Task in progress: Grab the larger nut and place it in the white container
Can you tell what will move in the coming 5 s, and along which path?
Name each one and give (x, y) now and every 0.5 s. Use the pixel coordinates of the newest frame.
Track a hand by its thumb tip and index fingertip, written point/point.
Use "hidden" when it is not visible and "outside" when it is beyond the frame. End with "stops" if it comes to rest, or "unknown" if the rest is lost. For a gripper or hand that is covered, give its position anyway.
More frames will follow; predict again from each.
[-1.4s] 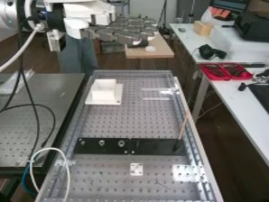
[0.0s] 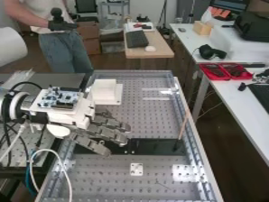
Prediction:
five-fingered robot hand: (101, 131)/(113, 121) (100, 137)/(110, 130) (100, 142)/(108, 136) (100, 143)/(107, 139) (99, 143)/(107, 140) (99, 144)/(106, 141) (99, 144)/(105, 142) (100, 144)/(105, 142) (100, 143)/(106, 142) (103, 134)/(108, 132) (103, 85)/(109, 83)
gloved human hand: (72, 25)/(79, 26) (74, 30)/(81, 30) (76, 34)/(82, 33) (77, 36)/(83, 35) (77, 37)/(82, 36) (78, 38)/(82, 37) (79, 39)/(83, 38) (79, 40)/(83, 38) (79, 39)/(83, 38) (80, 26)/(84, 25) (87, 20)/(92, 18)

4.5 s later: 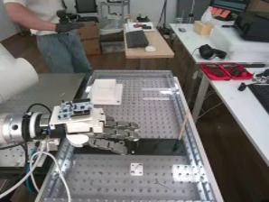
five-fingered robot hand: (103, 134)/(108, 132) (103, 85)/(109, 83) (102, 82)/(108, 80) (103, 87)/(110, 84) (101, 83)/(116, 76) (94, 67)/(116, 53) (86, 52)/(117, 30) (93, 57)/(125, 36) (93, 55)/(126, 34) (94, 54)/(127, 33) (97, 52)/(128, 32)
gloved human hand: (80, 26)/(84, 25) (87, 20)/(92, 18) (84, 23)/(88, 21) (83, 23)/(88, 22) outside outside outside outside outside outside outside

